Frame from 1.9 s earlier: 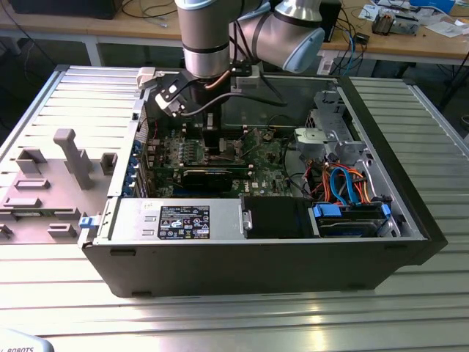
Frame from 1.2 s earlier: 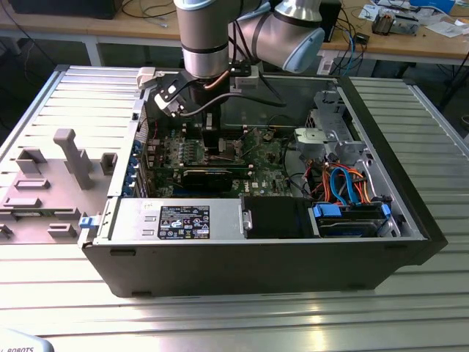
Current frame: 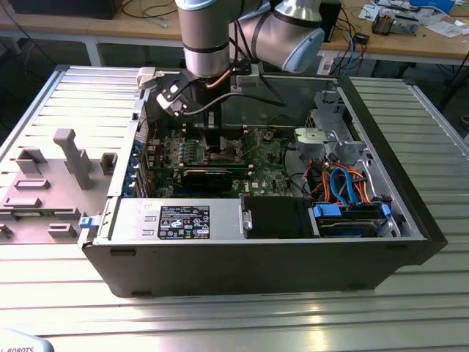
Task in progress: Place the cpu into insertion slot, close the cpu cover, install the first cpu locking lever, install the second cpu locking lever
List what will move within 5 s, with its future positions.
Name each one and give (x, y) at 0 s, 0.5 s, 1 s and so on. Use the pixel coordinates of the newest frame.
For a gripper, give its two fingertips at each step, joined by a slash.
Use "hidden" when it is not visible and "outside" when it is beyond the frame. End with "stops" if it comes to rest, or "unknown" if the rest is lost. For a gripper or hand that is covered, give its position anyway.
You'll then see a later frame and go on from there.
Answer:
gripper: (217, 152)/(217, 139) (219, 154)/(218, 140) (221, 155)/(220, 141) (221, 157)/(221, 143) stops

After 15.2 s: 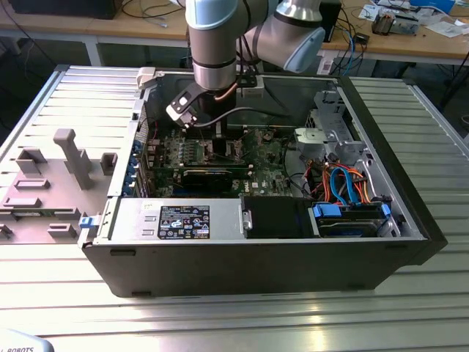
gripper: (222, 158)/(221, 145) (223, 159)/(222, 145) (223, 159)/(223, 146) (223, 160)/(223, 144) (223, 160)/(223, 144) (224, 156)/(223, 140) (223, 153)/(223, 143) (223, 150)/(223, 149) (223, 152)/(223, 151) (223, 151)/(223, 151) (223, 148)/(223, 148)

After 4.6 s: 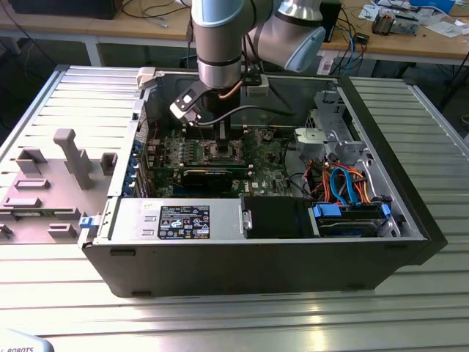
gripper: (223, 150)/(223, 150) (223, 147)/(223, 147) (224, 146)/(224, 145) (224, 144)/(224, 144) (224, 142)/(224, 142) (224, 140)/(224, 140) (225, 128)/(225, 128) (225, 127)/(225, 126) (230, 127)/(230, 127) (239, 127)/(239, 127) (251, 128)/(251, 127)

